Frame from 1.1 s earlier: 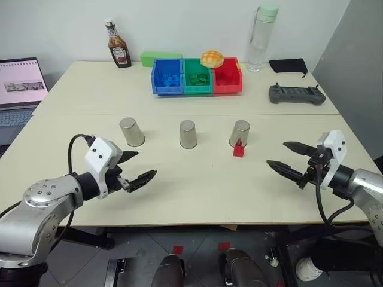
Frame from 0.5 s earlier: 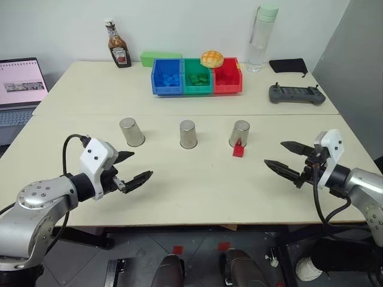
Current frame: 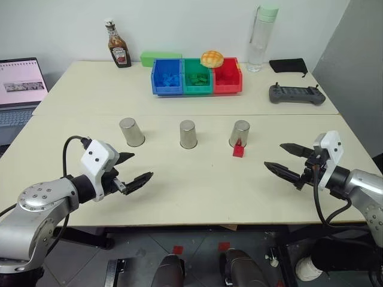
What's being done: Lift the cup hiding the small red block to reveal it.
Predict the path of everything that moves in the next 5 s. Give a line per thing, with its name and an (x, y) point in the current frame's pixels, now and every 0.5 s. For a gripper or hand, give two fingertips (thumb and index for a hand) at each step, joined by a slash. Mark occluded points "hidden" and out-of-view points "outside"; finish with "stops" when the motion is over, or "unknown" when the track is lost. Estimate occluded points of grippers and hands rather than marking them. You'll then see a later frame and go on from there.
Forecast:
small red block: (238, 151) (238, 151) (238, 151) hidden hidden hidden hidden hidden hidden hidden (186, 137)
steel cup: (239, 134) (240, 131) (240, 128) (230, 133) (194, 125) (184, 132) (184, 132) (184, 132) (184, 132) (175, 125) (163, 116)
steel cup: (188, 135) (188, 135) (188, 135) (192, 136) (225, 137) (241, 136) stops
left gripper: (135, 154)/(153, 173) (135, 154)/(153, 173) (135, 154)/(153, 173) (135, 153)/(153, 172) (135, 152)/(153, 171) (139, 146)/(158, 164) (146, 138)/(166, 152) (173, 128)/(190, 139) (181, 126)/(199, 132) (171, 118)/(189, 122) (157, 108)/(177, 112)
right gripper: (279, 145)/(264, 162) (279, 144)/(263, 162) (277, 144)/(261, 161) (276, 144)/(261, 162) (276, 145)/(261, 162) (267, 142)/(251, 161) (251, 138)/(236, 158) (242, 145)/(230, 169) (240, 142)/(228, 167) (239, 139)/(227, 164) (238, 138)/(226, 163)
hand on the left: outside outside outside (197, 129)/(186, 125) (228, 141)/(216, 136) outside outside outside outside outside outside
hand on the right: outside outside (251, 127)/(231, 126) (239, 134)/(221, 132) (214, 116)/(195, 112) outside outside outside outside outside outside

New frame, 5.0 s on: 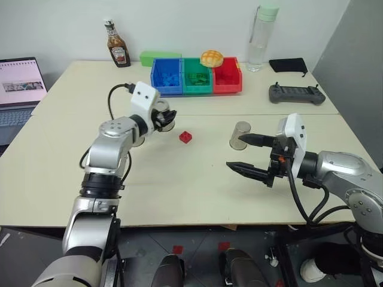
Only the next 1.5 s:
steel cup: (163, 116) (155, 125) (154, 130) (154, 136)
left gripper: (157, 108)/(177, 112) (147, 110)/(168, 114) (147, 106)/(168, 112) (147, 103)/(169, 110)

